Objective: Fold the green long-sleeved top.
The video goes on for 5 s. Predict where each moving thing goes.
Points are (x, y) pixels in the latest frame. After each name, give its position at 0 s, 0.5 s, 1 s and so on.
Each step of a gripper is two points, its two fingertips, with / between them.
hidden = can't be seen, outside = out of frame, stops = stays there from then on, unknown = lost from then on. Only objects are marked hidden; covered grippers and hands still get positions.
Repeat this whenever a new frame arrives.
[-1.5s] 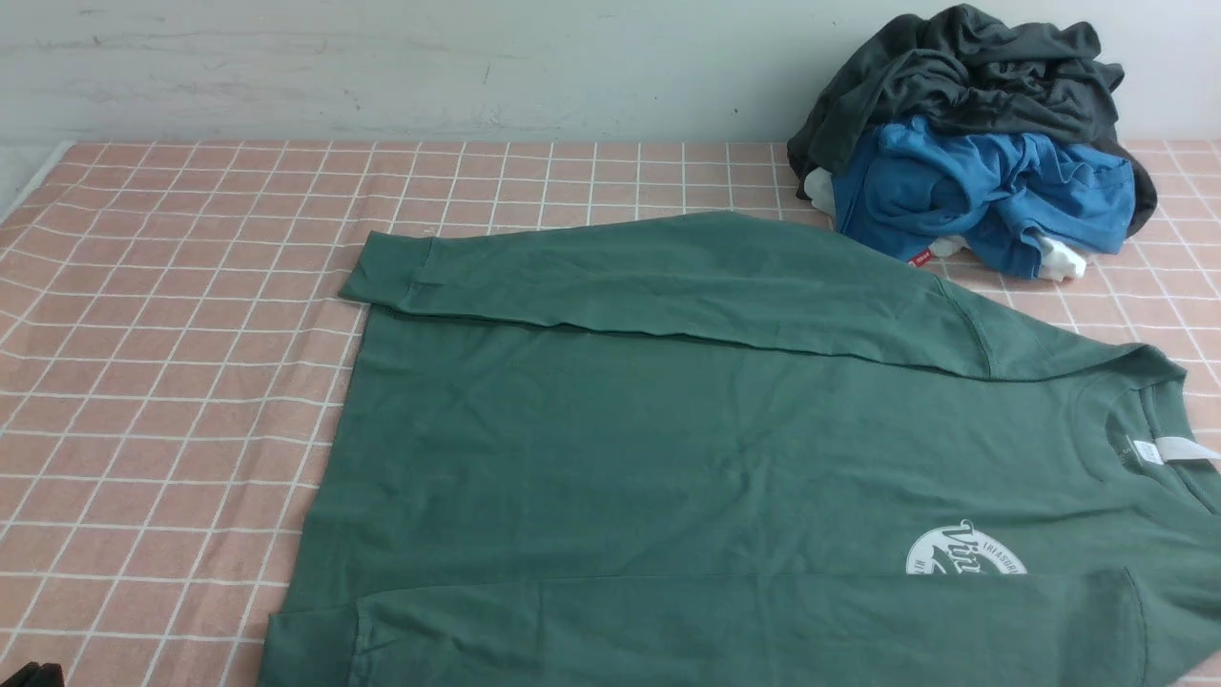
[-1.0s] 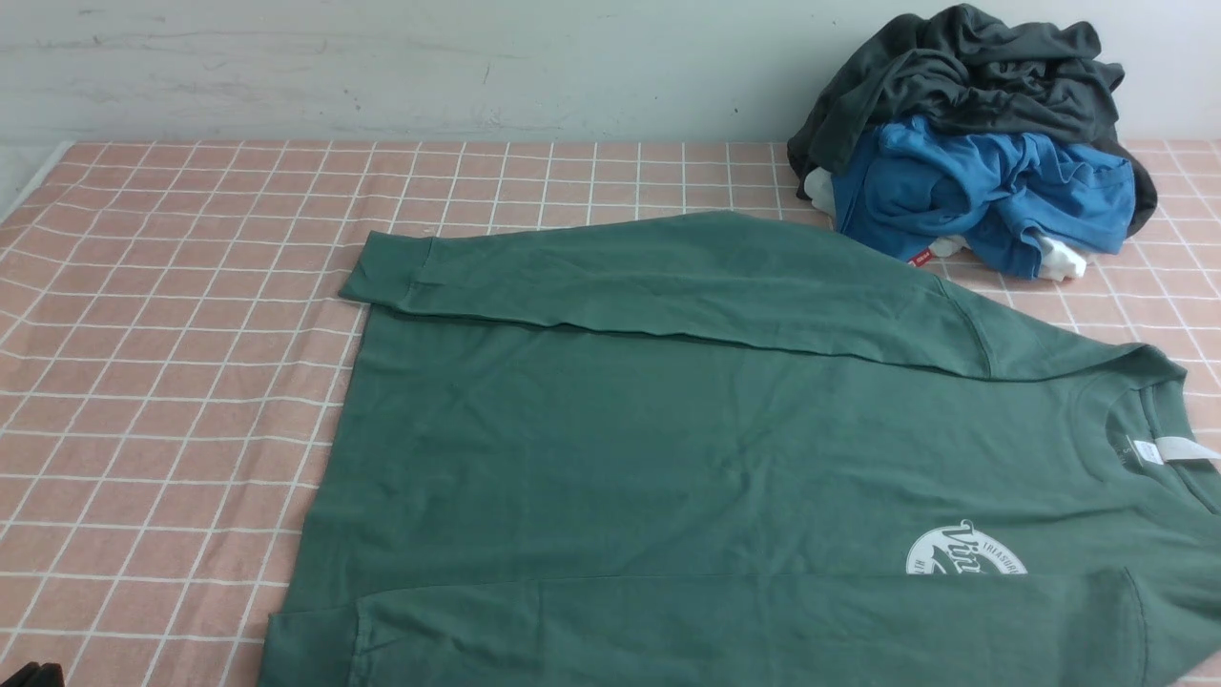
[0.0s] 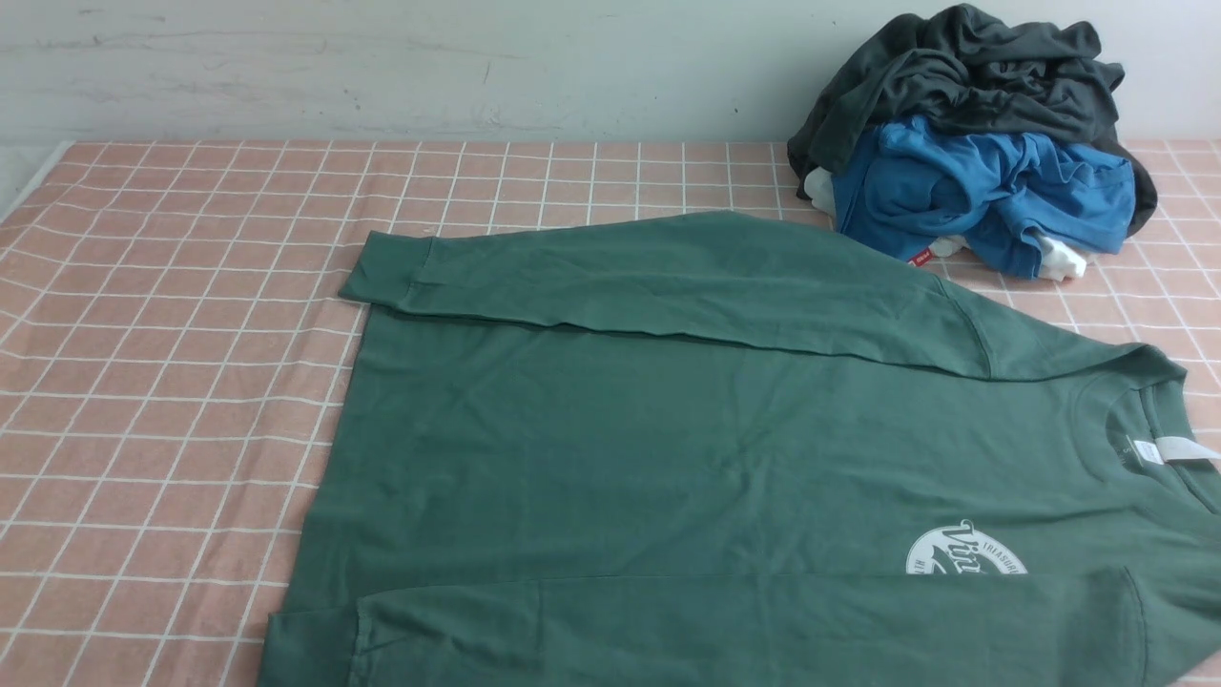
robot's left gripper: outside outside outside outside (263, 637)/(287, 640) (284, 617)/(288, 618) (308, 363)/(309, 364) (364, 306)/(375, 308) (343, 284)/(389, 283) (334, 249)/(334, 249) (325, 293)/(351, 294)
robot's right gripper: outside outside outside (1071, 613)/(1071, 613) (1033, 588)/(1034, 588) (1032, 583)/(1033, 583) (1032, 583)/(1033, 583) (1033, 570)/(1033, 570) stops

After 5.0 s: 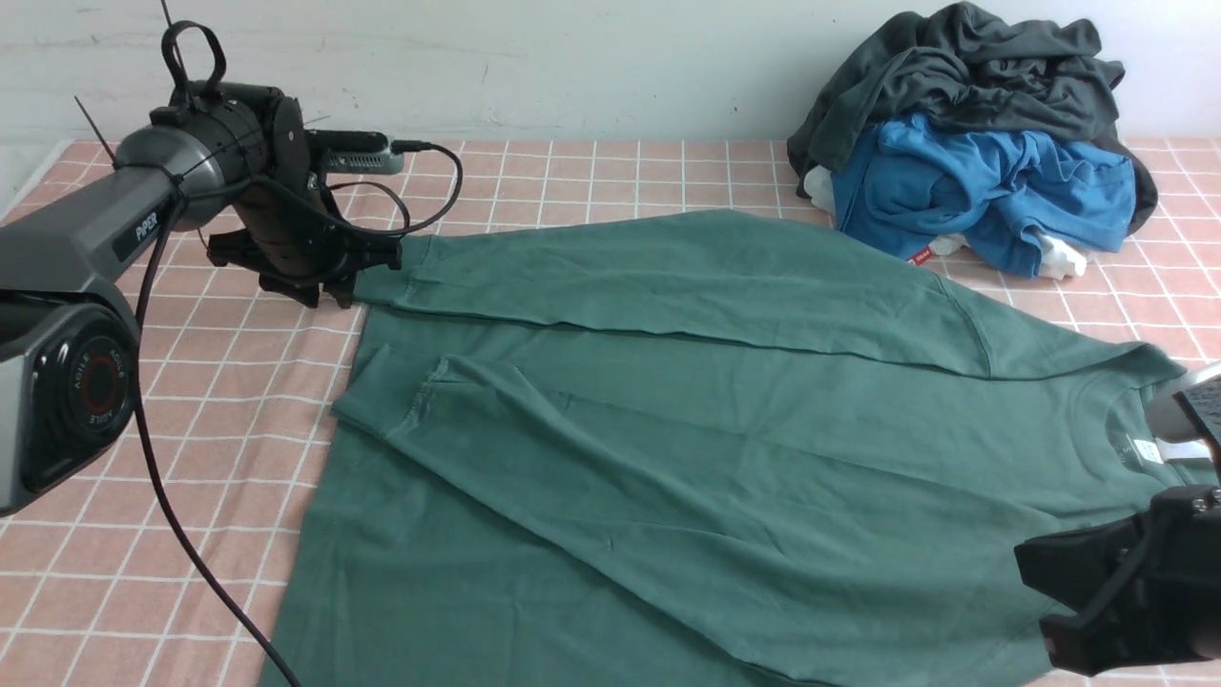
green long-sleeved top: (729, 462) (729, 464) (729, 466) (725, 473) (723, 475) (723, 475) (723, 475) (723, 475) (719, 471) (713, 463) (717, 402)
robot's left gripper: (325, 293)/(351, 294) (350, 291)/(368, 289) (337, 265)/(341, 265) (281, 429)/(286, 430) (266, 532)/(323, 573) outside outside outside outside outside (328, 394)/(328, 394)
robot's right gripper: (1033, 563)/(1034, 563) (1033, 561)/(1034, 561) (1032, 559)/(1032, 559) (1036, 564)/(1036, 564) (1035, 570)/(1035, 570) (1033, 595)/(1034, 595) (1033, 607)/(1033, 606) (1076, 554)/(1096, 507) (1103, 682)/(1090, 627) (1083, 623)/(1083, 621) (1126, 403)/(1127, 401)

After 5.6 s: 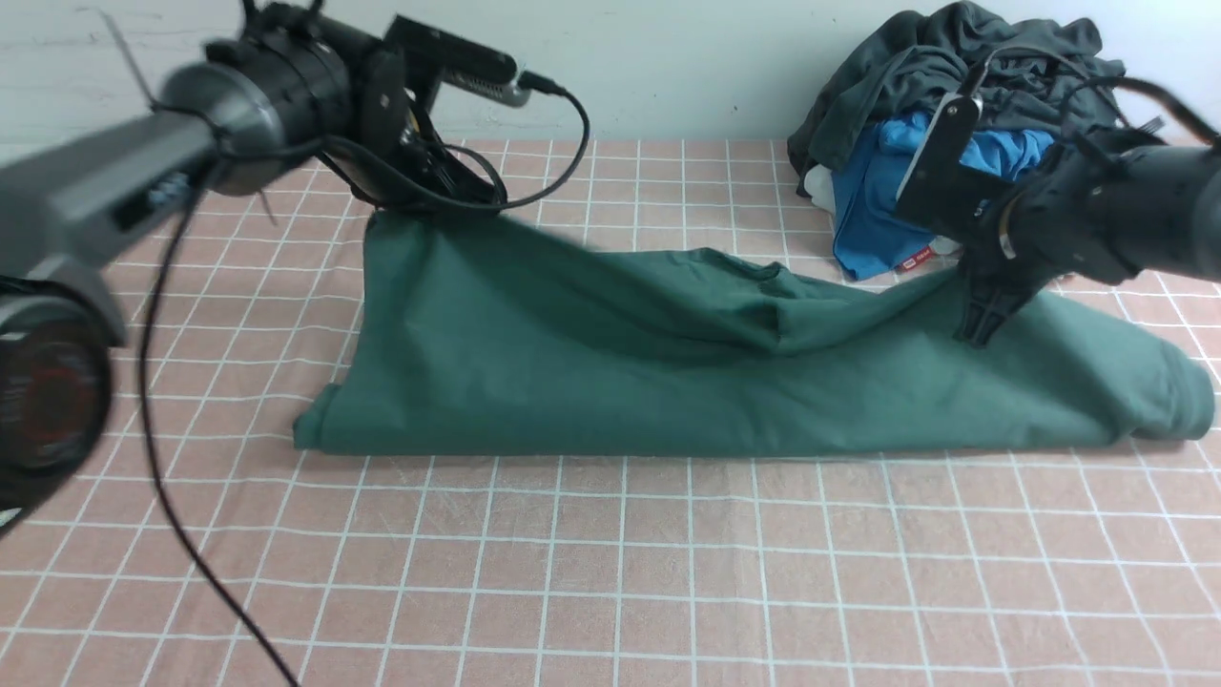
green long-sleeved top: (723, 351) (731, 359) (731, 358) (733, 357) (733, 357) (733, 357) (733, 357) (738, 358) (746, 360) (847, 362) (839, 374)
robot's left gripper: (420, 194)/(432, 199) (378, 185)/(414, 195) (367, 121)/(367, 121) (175, 41)/(175, 41) (141, 527)/(141, 527) (125, 539)/(125, 539) (150, 535)/(150, 535) (150, 533)/(150, 533) (153, 526)/(153, 526) (157, 552)/(158, 552) (154, 563)/(154, 563)
robot's right gripper: (984, 270)/(991, 257) (1013, 242)/(1043, 226) (804, 325)/(804, 325) (850, 262)/(860, 259) (680, 286)/(680, 286) (895, 314)/(904, 312) (1171, 345)/(1185, 344) (1171, 405)/outside (1163, 417)/(1169, 417) outside (685, 282)/(692, 280)

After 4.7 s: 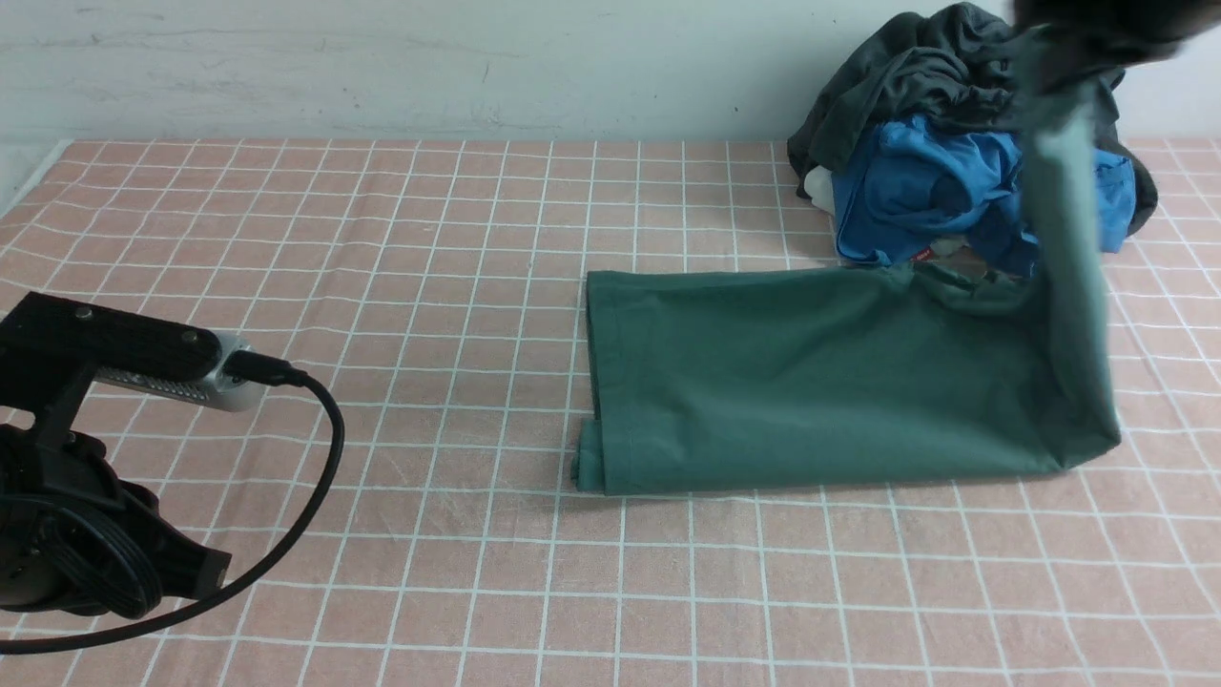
green long-sleeved top: (878, 361) (813, 384) stops
robot's left gripper: (158, 553)/(158, 553) (154, 564)/(154, 564) (94, 476)/(94, 476) (0, 486)/(0, 486) (12, 518)/(12, 518) (18, 525)/(18, 525) (17, 526)/(18, 526) (17, 526)/(18, 526) (18, 526)/(18, 526) (18, 528)/(18, 528) (74, 674)/(74, 674)
robot's right gripper: (1009, 94)/(1014, 94) (600, 317)/(626, 307) (650, 351)/(669, 340) (594, 233)/(594, 232) (984, 60)/(984, 60) (1219, 515)/(1219, 515) (1168, 654)/(1168, 654) outside outside stops

